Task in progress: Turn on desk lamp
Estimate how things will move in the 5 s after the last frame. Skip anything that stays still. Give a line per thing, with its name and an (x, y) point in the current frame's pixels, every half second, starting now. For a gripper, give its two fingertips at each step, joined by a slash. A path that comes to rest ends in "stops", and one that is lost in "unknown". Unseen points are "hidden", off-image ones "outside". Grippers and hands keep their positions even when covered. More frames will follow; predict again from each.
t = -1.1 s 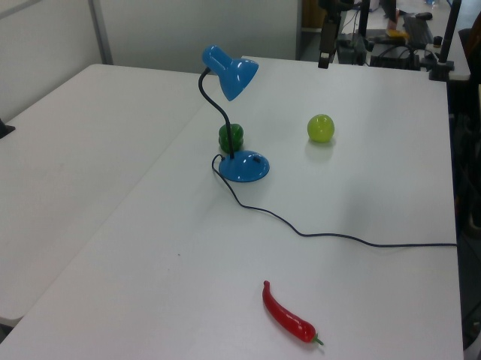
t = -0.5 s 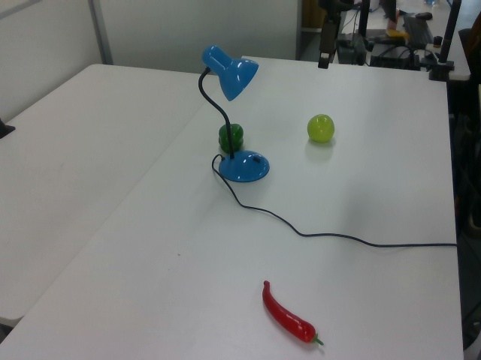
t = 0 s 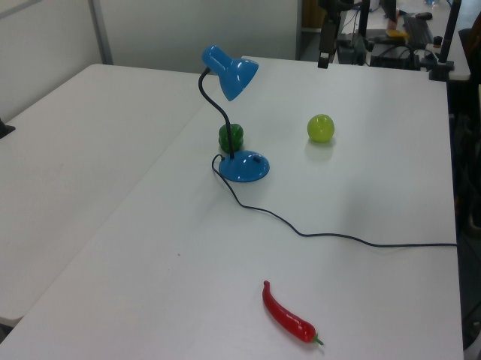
gripper: (327, 54)/(323, 67) (324, 66)/(323, 69) (321, 82)/(321, 82) (309, 104)/(309, 104) (290, 120)/(290, 120) (270, 131)/(270, 131) (261, 143)/(261, 143) (258, 151)/(258, 151) (254, 157)/(254, 157) stops

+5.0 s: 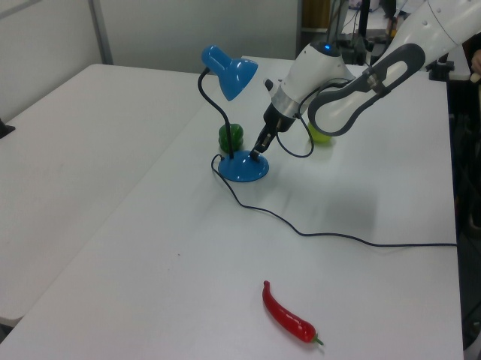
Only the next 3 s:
gripper: (253, 157)/(253, 157) (253, 157)/(253, 158) (253, 157)/(253, 157) (276, 150)/(276, 151) (318, 124)/(315, 134) (335, 79)/(330, 93) (337, 52)/(328, 64)

